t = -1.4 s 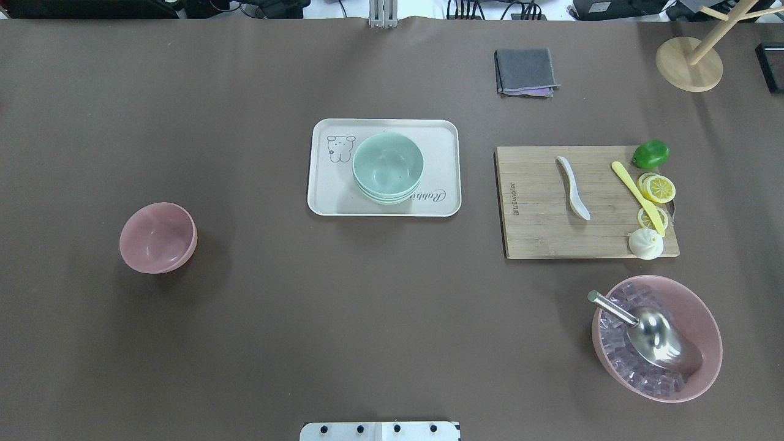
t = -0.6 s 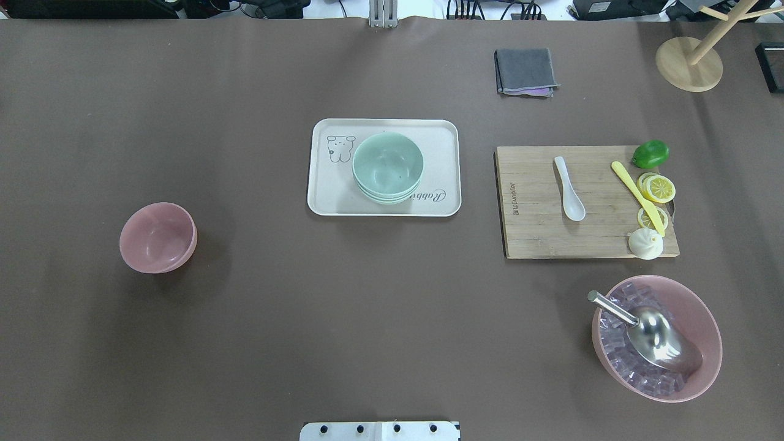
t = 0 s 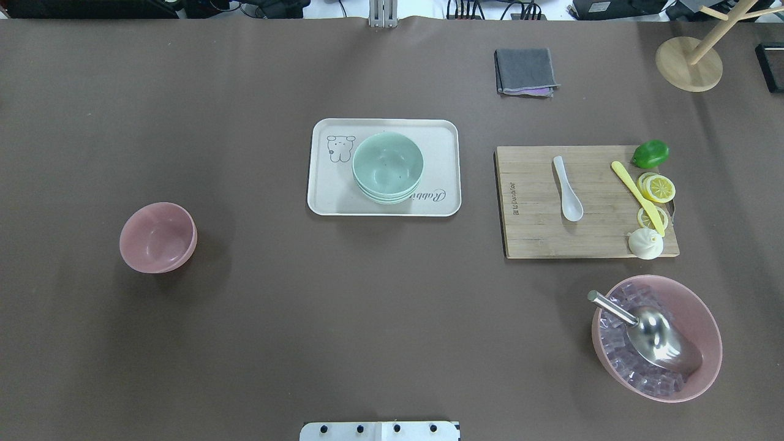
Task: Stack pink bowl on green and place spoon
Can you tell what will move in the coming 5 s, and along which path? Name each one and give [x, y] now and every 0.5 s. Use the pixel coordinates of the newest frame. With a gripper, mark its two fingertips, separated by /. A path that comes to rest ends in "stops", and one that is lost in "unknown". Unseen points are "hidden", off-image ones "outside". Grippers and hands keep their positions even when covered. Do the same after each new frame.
small pink bowl: [158, 238] [158, 238] [158, 238] [158, 238] [158, 238] [158, 238] [158, 238] [160, 237] [183, 227] [237, 193] [335, 147]
robot's left gripper: outside outside outside outside outside outside/[18, 170] [93, 196]/[132, 197] [126, 228]/[155, 230] [143, 231]/[145, 231] [213, 189]/[215, 189] [306, 148]/[308, 147]
robot's right gripper: outside outside outside outside outside outside [735, 164]/[777, 158] [720, 160]/[760, 154] [716, 157]/[757, 150] [658, 154]/[700, 153] [585, 170]/[627, 167]

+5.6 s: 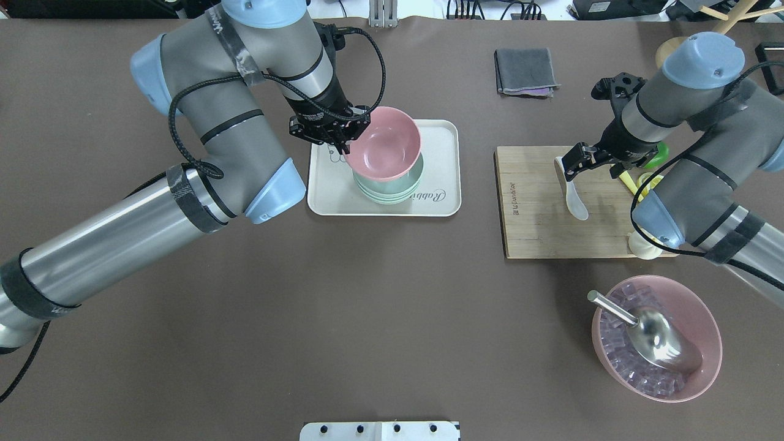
small pink bowl: [383, 143] [392, 156] stops
white ceramic spoon: [572, 191] [572, 191] [572, 191] [574, 191] [557, 181] [513, 167] [419, 146] [396, 145] stops
robot's left gripper: [345, 151]/[347, 150] [356, 161]/[359, 160] [349, 164]/[379, 163] [328, 162]/[374, 160] [309, 161]/[355, 159] [257, 153]/[304, 147] [238, 151]/[284, 144] [235, 153]/[281, 146] [159, 144]/[205, 144] outside/[22, 176] outside
robot's right gripper: [568, 178]/[609, 175] [563, 182]/[604, 179] [558, 185]/[598, 183] [562, 187]/[582, 187] [553, 178]/[561, 178] [481, 153]/[489, 154] [400, 134]/[409, 136] [395, 143]/[410, 147] [529, 128]/[569, 132] [715, 131]/[756, 124] [778, 143]/outside

